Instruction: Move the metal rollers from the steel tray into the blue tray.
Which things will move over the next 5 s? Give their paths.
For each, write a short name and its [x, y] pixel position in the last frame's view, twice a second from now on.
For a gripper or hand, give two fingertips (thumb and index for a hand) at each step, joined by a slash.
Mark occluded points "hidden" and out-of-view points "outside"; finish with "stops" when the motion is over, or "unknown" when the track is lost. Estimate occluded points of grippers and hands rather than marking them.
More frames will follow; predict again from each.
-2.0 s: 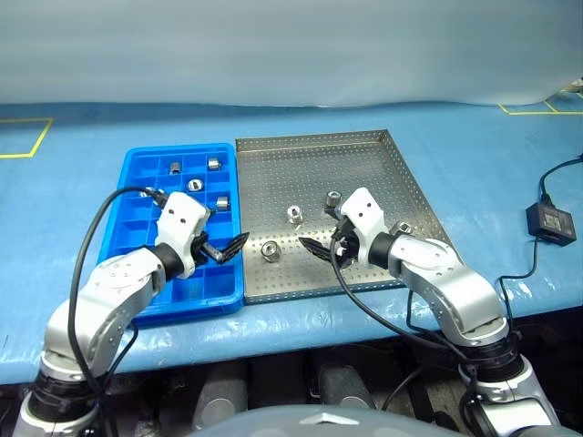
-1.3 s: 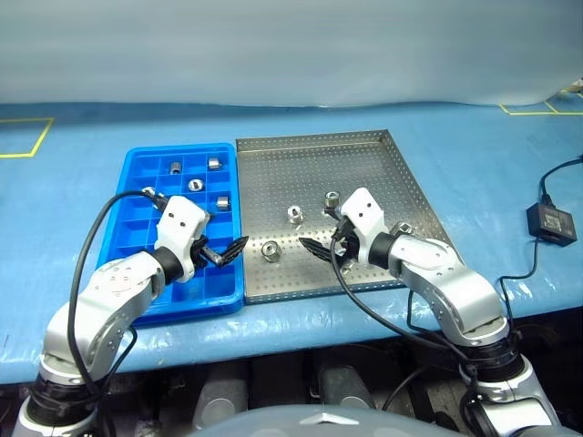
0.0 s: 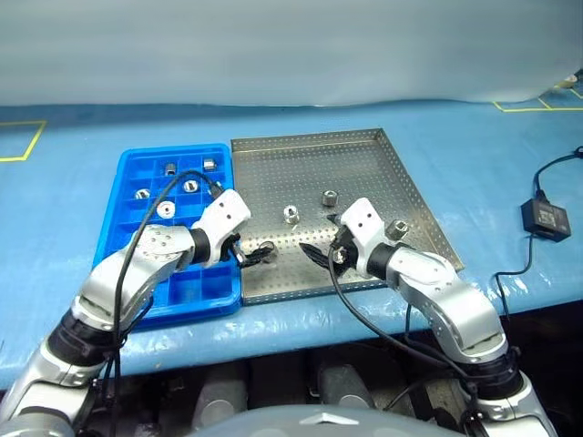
metal roller: [268, 250] [261, 250] [261, 250] [261, 249] [262, 247] [262, 245] [262, 244] [261, 246] [252, 247] [243, 249] [239, 252]
metal roller: [330, 198] [321, 197] stops
metal roller: [397, 229] [390, 226] stops
left gripper: [273, 249]/[246, 226] [271, 257]/[252, 236] [270, 254]/[258, 238] [269, 250]/[263, 240] [266, 247]/[261, 238] [264, 244]/[259, 236] [268, 243]/[256, 226] [272, 252]/[254, 234] [265, 247]/[257, 239] [261, 242]/[256, 234] [255, 243]/[241, 229]
hand on the right: outside outside outside [542, 333]/[535, 347] [532, 331]/[524, 342] [522, 329]/[514, 337] [520, 327]/[513, 335] stops

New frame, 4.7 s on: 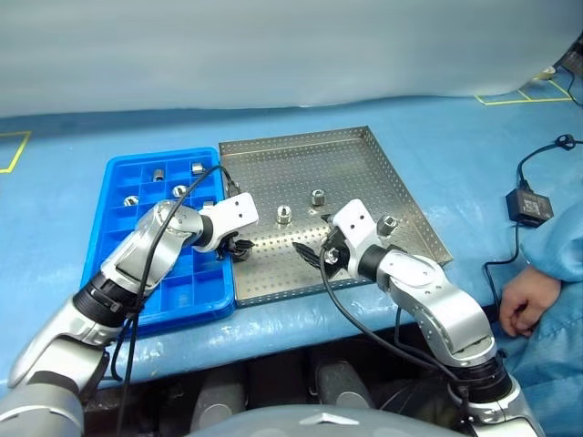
metal roller: [240, 252] [239, 252] [238, 252] [236, 253] [235, 251] [247, 237] [201, 228] [132, 231] [138, 233] [139, 231] [131, 235]
metal roller: [284, 214] [282, 214] [281, 214] [279, 214] [276, 214] [275, 214] [286, 214] [303, 214] [304, 214] [300, 214] [292, 214]
metal roller: [318, 198] [316, 197] [315, 197] [313, 196] [309, 196] [308, 195] [321, 197] [338, 200] hidden [333, 198] [328, 198]
metal roller: [339, 223] hidden hidden hidden [331, 219] [331, 219] [343, 223] [360, 227] [361, 227] hidden hidden
metal roller: [387, 225] [385, 224] [384, 223] [382, 222] [377, 221] [377, 221] [389, 226] [407, 234] [408, 234] [404, 232] [396, 229]
left gripper: [255, 244]/[240, 232] [254, 243]/[241, 228] [251, 244]/[242, 225] [242, 250]/[238, 231] [240, 254]/[236, 240] [253, 240]/[249, 226] [208, 230]/[198, 221] [139, 229]/[124, 229] [146, 228]/[121, 227] [232, 207]/[207, 196] [284, 202]/[267, 186]
right gripper: [292, 242]/[321, 217] [288, 244]/[316, 218] [286, 246]/[314, 220] [287, 246]/[315, 220] [287, 247]/[315, 221] [281, 250]/[309, 223] [271, 251]/[297, 223] [264, 250]/[288, 221] [267, 246]/[292, 217] [284, 246]/[310, 218] [294, 249]/[322, 222]
hand on the right: [518, 327]/[511, 335] [517, 325]/[510, 334] [516, 323]/[510, 334] [513, 319]/[507, 330] [508, 313]/[503, 325] [508, 312]/[503, 323] [527, 329]/[522, 337] [557, 362]/[551, 365] outside outside outside

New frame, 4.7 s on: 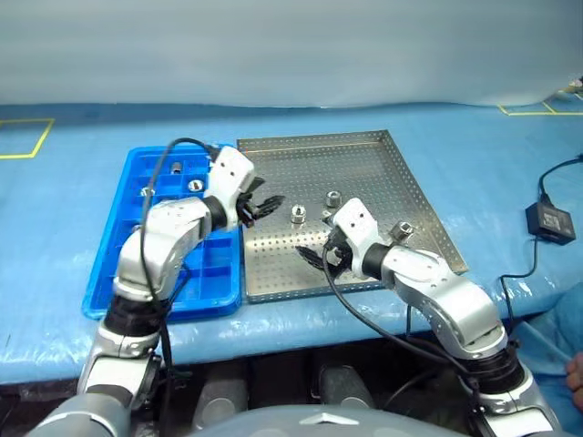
metal roller: [138, 231] [127, 238] [116, 244] [109, 248] hidden [160, 219] [163, 218] [138, 231] [107, 249] [91, 261] [87, 263]
metal roller: [298, 214] [288, 214] [279, 215] [256, 212] [184, 227] [137, 257] hidden hidden [97, 312] [84, 327] [81, 330]
metal roller: hidden hidden hidden [325, 254] hidden hidden hidden hidden [326, 252] [314, 250] [312, 249]
metal roller: [333, 198] [324, 197] [314, 196] [312, 195] [334, 199] [351, 203] [356, 205] [334, 200] [307, 195] [293, 194] [290, 194]
metal roller: hidden hidden hidden [335, 220] [356, 226] [371, 231] [377, 233] [355, 227] [329, 219] [316, 217] [313, 217]
metal roller: [402, 231] [392, 227] [382, 222] [381, 221] [403, 232] [420, 240] [425, 243] [404, 233] [375, 219] [361, 214] [358, 213]
left gripper: [285, 197]/[265, 179] [283, 205]/[269, 191] [281, 214]/[273, 202] [264, 216]/[257, 205] [194, 230]/[180, 222] [149, 256]/[131, 252] [178, 232]/[150, 227] [257, 235]/[236, 221] [333, 250]/[320, 231] [329, 260]/[317, 238] [323, 257]/[317, 242]
right gripper: [295, 247]/[322, 219] [294, 250]/[321, 223] [292, 254]/[320, 227] [283, 257]/[308, 228] [251, 262]/[271, 226] [244, 266]/[261, 229] [248, 264]/[265, 227] [286, 261]/[309, 233] [327, 259]/[357, 239] stops
hand on the right: outside outside outside [523, 348]/[526, 363] [530, 359]/[532, 374] [547, 383]/[547, 398] [554, 393]/[554, 407] [547, 388]/[551, 402] [539, 378]/[547, 391] [538, 360]/[544, 372] [534, 359]/[539, 371]
hand on the left: outside outside outside outside outside outside outside outside outside [573, 197]/[547, 219] [549, 208]/[529, 231]

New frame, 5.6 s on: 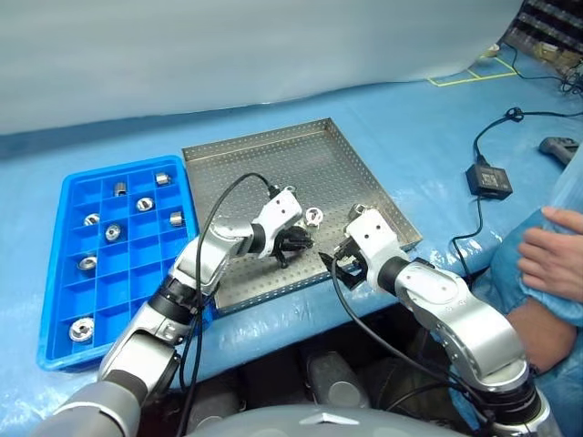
metal roller: [87, 263] [90, 261] hidden hidden hidden [134, 232] [133, 233] [132, 233] [134, 232] [145, 228] [156, 220]
metal roller: [81, 330] [84, 326] hidden hidden hidden [118, 291] [116, 292] [116, 292] [117, 291] hidden [138, 276]
metal roller: [305, 239] [238, 230] [170, 243] [163, 251] hidden [159, 259] [157, 260] [157, 260] [157, 260] [165, 256] [176, 249]
metal roller: [290, 194] [308, 196] [339, 199] [338, 199] hidden [332, 198] [330, 198] [329, 198] [329, 193] [242, 219] [202, 225]
metal roller: [313, 217] [331, 221] [360, 227] [359, 227] [359, 227] hidden hidden hidden hidden [362, 227] [370, 233]
metal roller: [358, 213] [377, 221] [407, 233] [406, 233] [406, 233] [402, 230] [400, 229] [400, 229] [401, 229] [409, 235] [421, 241]
left gripper: [313, 243]/[307, 232] [249, 233]/[240, 224] [180, 243]/[166, 238] [180, 245]/[162, 240] [215, 231]/[190, 223] [259, 241]/[238, 225] [281, 244]/[262, 226] [280, 245]/[260, 227] [273, 244]/[253, 227] [197, 243]/[168, 234] [171, 250]/[138, 246]
right gripper: [319, 252]/[347, 229] [278, 257]/[303, 228] [263, 256]/[286, 225] [268, 253]/[292, 223] [276, 230]/[308, 209] [297, 199]/[347, 194] [314, 193]/[361, 195] [320, 196]/[346, 195] [321, 192]/[339, 189] [226, 226]/[239, 213] [186, 230]/[202, 215]
hand on the right: [526, 361]/[530, 373] [519, 370]/[527, 385] [531, 384]/[535, 400] [527, 381]/[531, 397] [527, 380]/[531, 395] [526, 376]/[530, 391] [530, 374]/[533, 390] [528, 373]/[531, 389] [537, 381]/[541, 397] [551, 397]/[559, 410] outside
hand on the left: [544, 210]/[526, 234] [550, 214]/[529, 238] outside [580, 299]/[574, 316] [580, 298]/[575, 314] [579, 294]/[574, 311] [578, 295]/[574, 312] [578, 292]/[574, 309] outside outside outside

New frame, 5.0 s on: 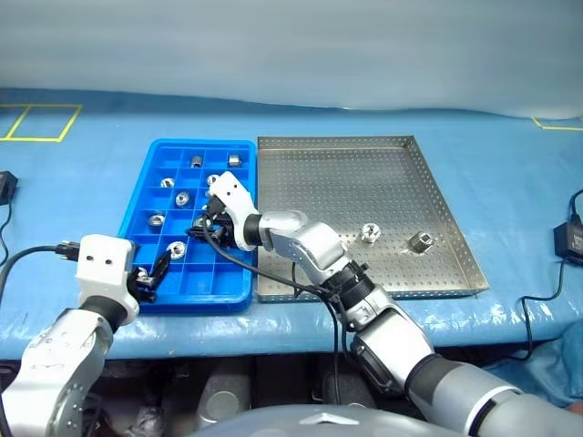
metal roller: [156, 220] [159, 219] [163, 218] [133, 232] [123, 237] [125, 236] [130, 233] [135, 231] [136, 230] [142, 227] [162, 217]
metal roller: [138, 276] hidden hidden [115, 292] [107, 299] [109, 298] [114, 293] [117, 290] hidden hidden [146, 269]
metal roller: [176, 249] [178, 249] [182, 247] [157, 259] [148, 265] [149, 264] [154, 261] [158, 259] hidden hidden [185, 245]
metal roller: [201, 225] [206, 224] [210, 223] [186, 232] [179, 236] [180, 236] [184, 234] hidden hidden [190, 231] hidden
metal roller: [370, 233] [372, 234] [377, 236] hidden [343, 213] [311, 212] [302, 236] [303, 243] [301, 241] [264, 236] [207, 260]
metal roller: [421, 241] [424, 243] [429, 246] [402, 231] [394, 228] [394, 228] [399, 230] [402, 232] [403, 232] [410, 237] [428, 248]
left gripper: [170, 250]/[138, 246] [182, 248]/[151, 242] [208, 241]/[179, 232] [271, 229]/[249, 214] [281, 234]/[261, 219] [275, 238]/[254, 225] [262, 238]/[240, 225] [257, 236]/[235, 224] [248, 237]/[225, 225] [219, 248]/[194, 237] [181, 270]/[149, 262]
right gripper: [186, 231]/[200, 217] [196, 219]/[218, 198] [212, 212]/[237, 190] [314, 216]/[366, 207] [334, 221]/[385, 219] [328, 220]/[375, 217] [303, 212]/[343, 210] [287, 232]/[322, 226] [284, 240]/[312, 232] [250, 240]/[270, 229] [194, 268]/[209, 252]
hand on the right: outside outside [543, 370]/[534, 374] [453, 213]/[439, 204] [354, 200]/[332, 201] [316, 216]/[299, 212] [420, 193]/[401, 185] [515, 265]/[502, 259] [539, 293]/[528, 290] [547, 302]/[535, 298] [566, 327]/[556, 324]

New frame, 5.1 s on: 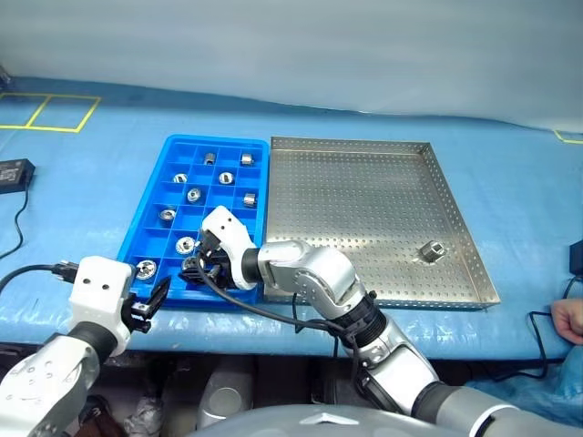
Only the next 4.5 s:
metal roller: [168, 215] [157, 220] [133, 232] [122, 238] [123, 238] [124, 238] [132, 233] stops
metal roller: [146, 269] [136, 277] [115, 292] [107, 299] [107, 299] [108, 299] [115, 292] [115, 292] [115, 292] hidden
metal roller: [185, 245] [175, 250] [155, 261] [147, 266] [148, 265] [148, 265] [155, 260] [155, 260] [155, 260] hidden
metal roller: hidden [206, 226] [186, 234] [178, 237] [179, 237] [179, 237] [186, 233] [185, 233] [183, 232] hidden
metal roller: [191, 267] [206, 280] hidden hidden hidden hidden hidden hidden hidden [179, 296]
metal roller: [433, 251] [433, 251] hidden hidden hidden [313, 239] [320, 238] [320, 235] [314, 235] [290, 233]
left gripper: [170, 276]/[137, 269] [224, 253]/[198, 242] [306, 239]/[285, 222] [321, 245]/[302, 225] [301, 244]/[282, 226] [281, 242]/[261, 228] [276, 241]/[256, 226] [272, 241]/[252, 228] [258, 241]/[236, 227] [229, 235]/[206, 222]
right gripper: [179, 275]/[193, 259] [247, 242]/[282, 226] [356, 202]/[404, 202] [371, 211]/[418, 214] [359, 212]/[406, 212] [347, 212]/[394, 210] [297, 237]/[333, 227] [307, 237]/[329, 227] [302, 236]/[323, 226] [280, 235]/[297, 224]
hand on the right: [571, 334]/[561, 331] [562, 321]/[551, 318] [486, 264]/[471, 260] [378, 205]/[361, 199] [350, 196]/[336, 193] [322, 187]/[311, 186] [424, 187]/[422, 193] [289, 162]/[287, 166] [209, 224]/[196, 220] [326, 204]/[314, 198]

